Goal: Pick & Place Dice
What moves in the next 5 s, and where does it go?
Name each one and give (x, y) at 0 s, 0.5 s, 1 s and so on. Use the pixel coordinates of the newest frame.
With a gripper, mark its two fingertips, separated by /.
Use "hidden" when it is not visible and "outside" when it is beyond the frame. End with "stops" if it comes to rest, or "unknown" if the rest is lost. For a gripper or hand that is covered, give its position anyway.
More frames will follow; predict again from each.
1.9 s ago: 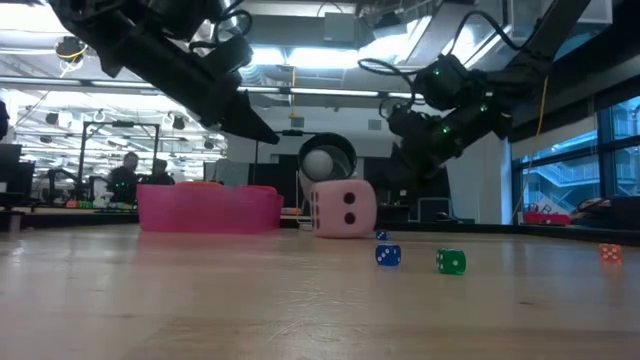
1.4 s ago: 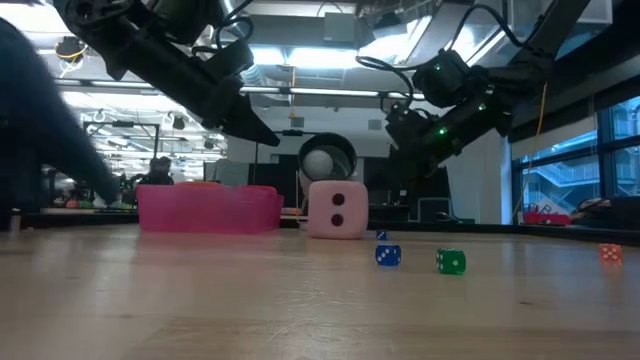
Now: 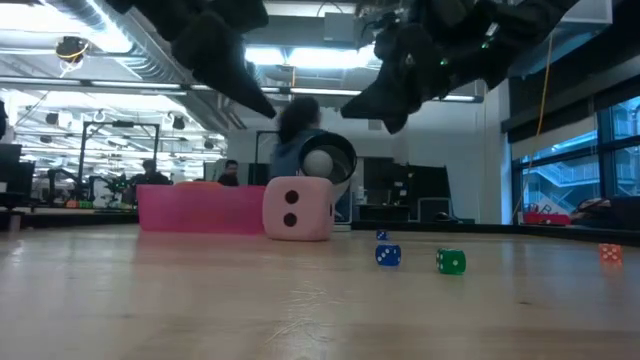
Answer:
robot's left gripper: (276, 104)/(272, 101) (290, 166)/(280, 176) (315, 118)/(310, 131) (305, 147)/(302, 163) (304, 157)/(296, 182) (304, 161)/(297, 185) (306, 177)/(298, 202) (300, 205)/(294, 225) (296, 215)/(293, 225) (298, 209)/(296, 216) (306, 176)/(305, 180)
robot's right gripper: (341, 110)/(341, 112) (388, 82)/(388, 84) (435, 119)/(434, 120) (445, 110)/(444, 112) (446, 112)/(445, 114) stops

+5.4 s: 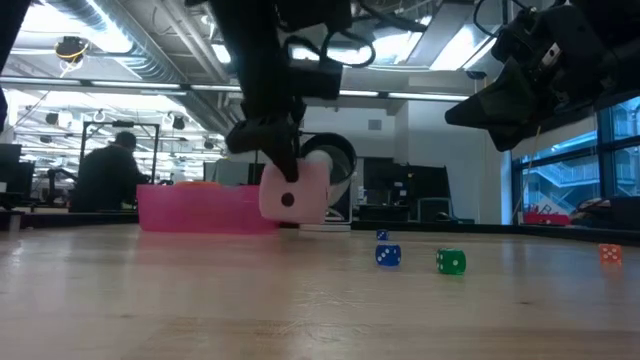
large pink die: (294, 192) (266, 150) (247, 152) (241, 178) (243, 196) (246, 207) stops
robot's left gripper: (298, 161)/(297, 165) (279, 106)/(278, 108) (250, 123)/(249, 124) (245, 161)/(245, 162) (249, 164)/(249, 164) (244, 183)/(244, 183) (248, 179)/(247, 184) (251, 141)/(252, 149) (268, 59)/(267, 49) outside outside

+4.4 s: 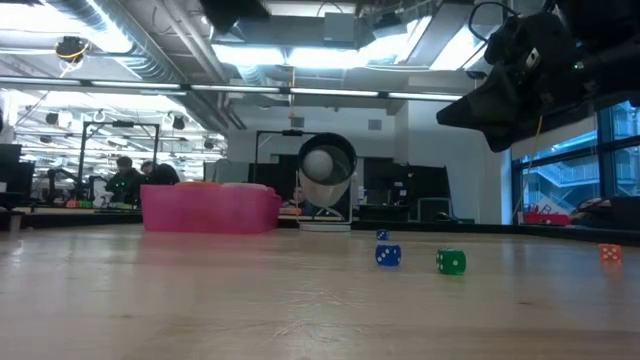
robot's left gripper: outside outside (289, 46)/(282, 31) (288, 113)/(282, 106) (293, 164)/(285, 166) (294, 168)/(292, 169) (301, 157)/(299, 154) (298, 158)/(299, 152) stops
robot's right gripper: (437, 117)/(437, 119) (437, 117)/(437, 119) (437, 115)/(436, 116) (430, 109)/(429, 110) (428, 109)/(427, 111) (426, 113)/(426, 116) (417, 159)/(418, 170) (382, 227)/(391, 223) (374, 230)/(385, 226) stops

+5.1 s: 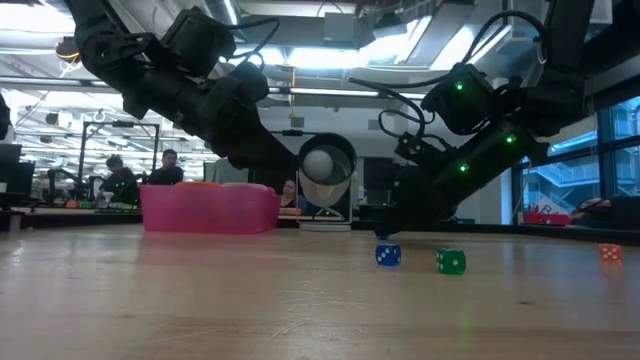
small blue die: (382, 235) (382, 235) (382, 235) (382, 235) (382, 235) (382, 235) (385, 221) (382, 162) (368, 118) (353, 87) (340, 84)
robot's left gripper: (297, 161)/(297, 154) (296, 162)/(297, 155) (293, 166)/(293, 159) (292, 168)/(292, 160) (292, 168)/(292, 160) (292, 168)/(292, 160) (292, 168)/(292, 160) (302, 151)/(302, 140) (321, 81)/(319, 59) (321, 83)/(321, 61) (320, 90)/(321, 69)
robot's right gripper: (375, 231)/(383, 230) (362, 240)/(369, 238) (370, 246)/(376, 245) (382, 245)/(388, 244) (385, 245)/(387, 244) (385, 245)/(387, 244) (385, 236)/(387, 236) (378, 166)/(378, 167) (367, 108)/(367, 107) (346, 89)/(346, 88) (327, 82)/(327, 80)

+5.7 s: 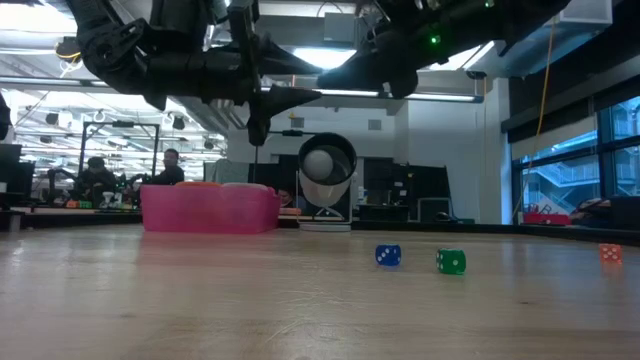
small blue die: (323, 81) (322, 82) (321, 81) (320, 80) (322, 81) (322, 81) (321, 82) (308, 75) (271, 67) (237, 79) (221, 120)
robot's left gripper: (321, 86)/(321, 65) (326, 78)/(327, 57) (326, 83)/(327, 63) (326, 79)/(327, 67) (326, 76)/(326, 72) (326, 75)/(327, 72) (326, 81)/(326, 78) (314, 62)/(314, 59) (271, 55)/(272, 54) (233, 71)/(234, 70) (214, 116)/(215, 115)
robot's right gripper: (321, 83)/(321, 81) (319, 82)/(320, 80) (318, 81)/(319, 79) (318, 81)/(319, 80) (319, 82)/(319, 80) (316, 77)/(317, 74) (318, 81)/(321, 75) (338, 49)/(341, 47) outside/(387, 7) outside/(442, 10) (450, 6)/(443, 23)

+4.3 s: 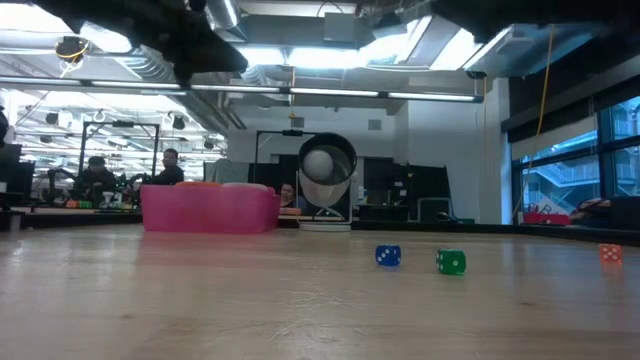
small blue die: (243, 63) (227, 103) (211, 144) (212, 165) (209, 181) hidden hidden hidden hidden hidden hidden
robot's left gripper: (245, 59)/(245, 57) (220, 103)/(221, 102) (207, 140)/(208, 139) (212, 163)/(213, 162) (206, 177)/(208, 176) (200, 200)/(202, 200) (195, 205)/(197, 205) (194, 205)/(199, 205) (198, 204)/(208, 203) (210, 166)/(218, 163) (214, 149)/(221, 145)
robot's right gripper: outside/(430, 4) (449, 6)/(443, 22) (446, 14)/(438, 31) (438, 28)/(431, 43) (437, 29)/(430, 43) (437, 37)/(430, 49) (437, 37)/(430, 49) (437, 37)/(430, 49) (437, 37)/(430, 49) (437, 40)/(430, 51) (434, 45)/(430, 54)

